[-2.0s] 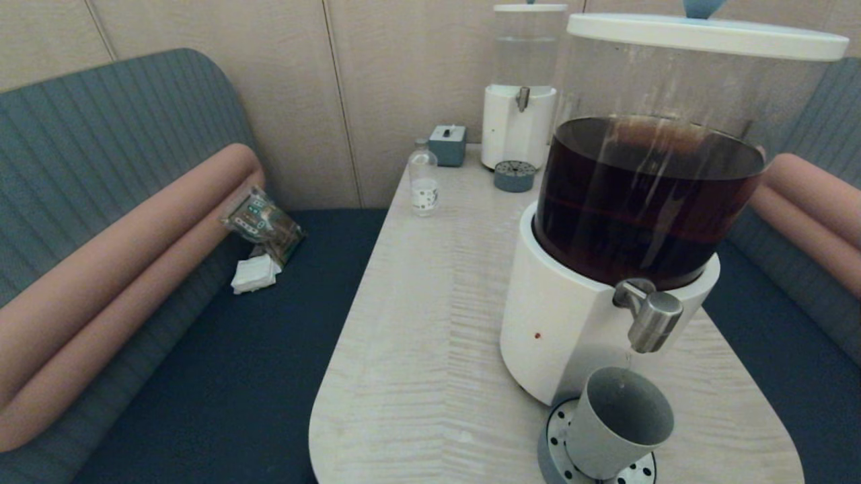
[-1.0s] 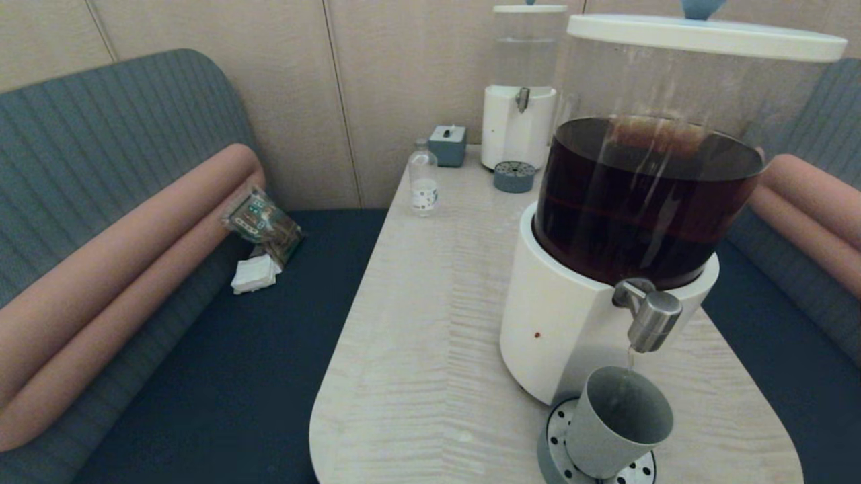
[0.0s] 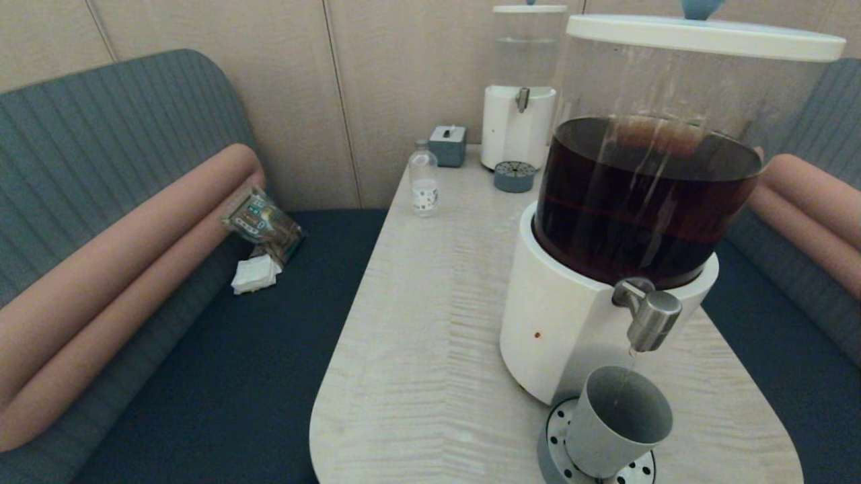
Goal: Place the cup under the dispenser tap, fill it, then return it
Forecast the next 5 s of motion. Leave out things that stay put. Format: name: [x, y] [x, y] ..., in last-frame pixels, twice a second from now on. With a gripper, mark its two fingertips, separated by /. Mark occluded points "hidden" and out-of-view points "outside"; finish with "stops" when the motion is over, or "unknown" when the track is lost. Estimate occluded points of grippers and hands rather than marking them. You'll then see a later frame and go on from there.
robot's left gripper: outside outside outside outside outside outside outside outside [226, 15]/[226, 15] [313, 120]/[314, 121] [428, 217]/[428, 219]

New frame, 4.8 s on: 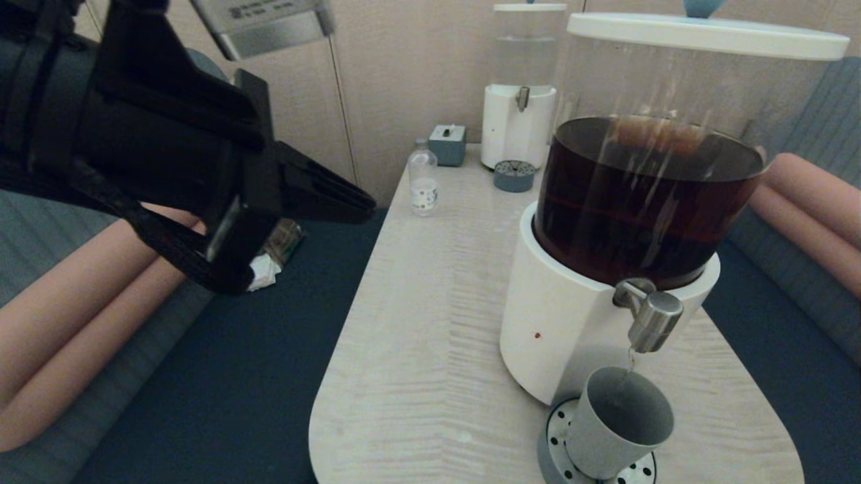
metal tap lever: [635, 290] [635, 290] [635, 290] [635, 290] [635, 290] [636, 290] [646, 288] hidden hidden hidden [654, 288]
robot's left gripper: [374, 198]/[375, 200] [487, 230]/[488, 232] [597, 267]/[598, 269] [613, 299]/[614, 302] [614, 308]/[614, 310] [620, 298]/[620, 300] [632, 289]/[633, 291] [642, 279]/[643, 281] [655, 270]/[656, 272] [644, 271]/[645, 273] [585, 259]/[586, 261]

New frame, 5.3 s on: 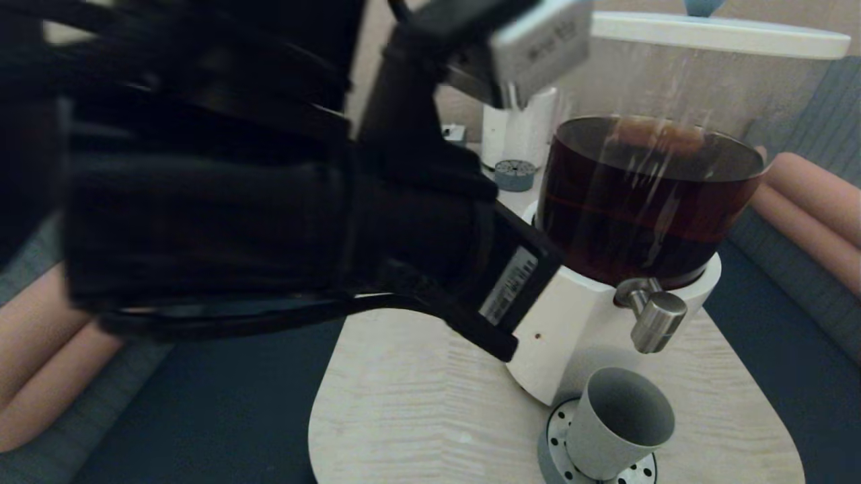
robot's left gripper: [541, 231]/[543, 233] [280, 101]/[282, 102] [258, 297]/[258, 299] [389, 277]/[390, 279] [426, 308]/[456, 347] [465, 363]/[497, 443] [516, 362]/[557, 452] [535, 369]/[578, 463] [547, 374]/[591, 469] [570, 387]/outside [578, 386]/[625, 483]

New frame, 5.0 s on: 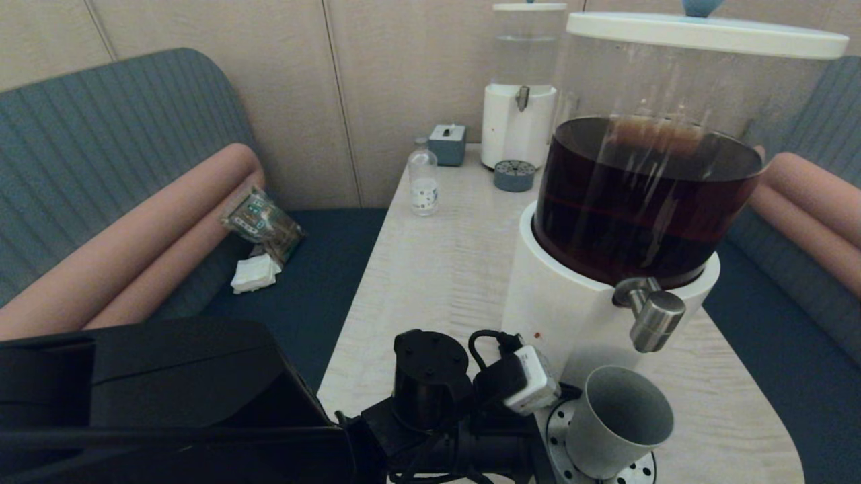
grey cup: [618, 422] [618, 422] [618, 422] [618, 422] [618, 422] [619, 422] [611, 426] [602, 431] [506, 370] [423, 295] [397, 255]
robot's left gripper: [578, 386]/[625, 483] [585, 385]/[634, 480] [595, 387]/[645, 483] [599, 384]/[649, 477] [600, 384]/[650, 476] [608, 389]/[646, 458] [615, 400]/[646, 457] [594, 402]/[629, 460] [511, 357]/[546, 398] [403, 275]/[433, 293] [396, 243]/[423, 255]

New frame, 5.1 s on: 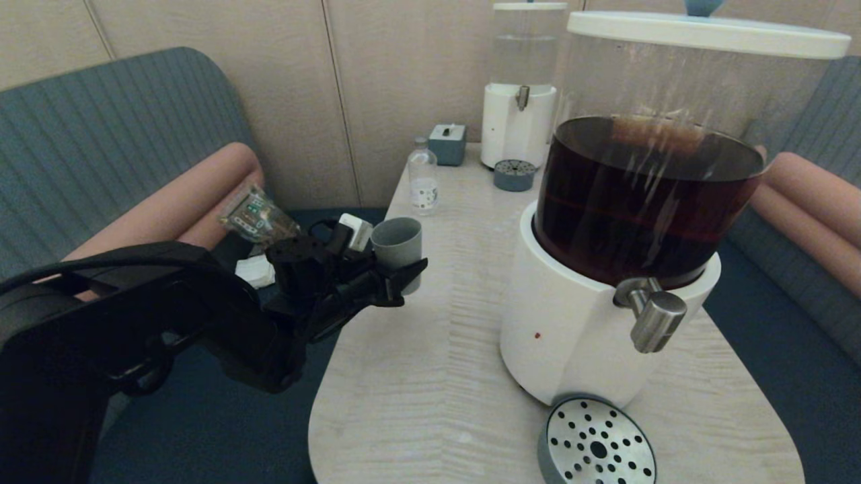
grey cup: [398, 254] [404, 277] stops
robot's left gripper: [397, 245]/[424, 257] [402, 269]/[426, 280] [402, 272]/[427, 284] [398, 272]/[432, 287] [388, 279]/[427, 297] [359, 286]/[404, 309] [308, 276]/[332, 290] [82, 206]/[83, 207] outside outside outside

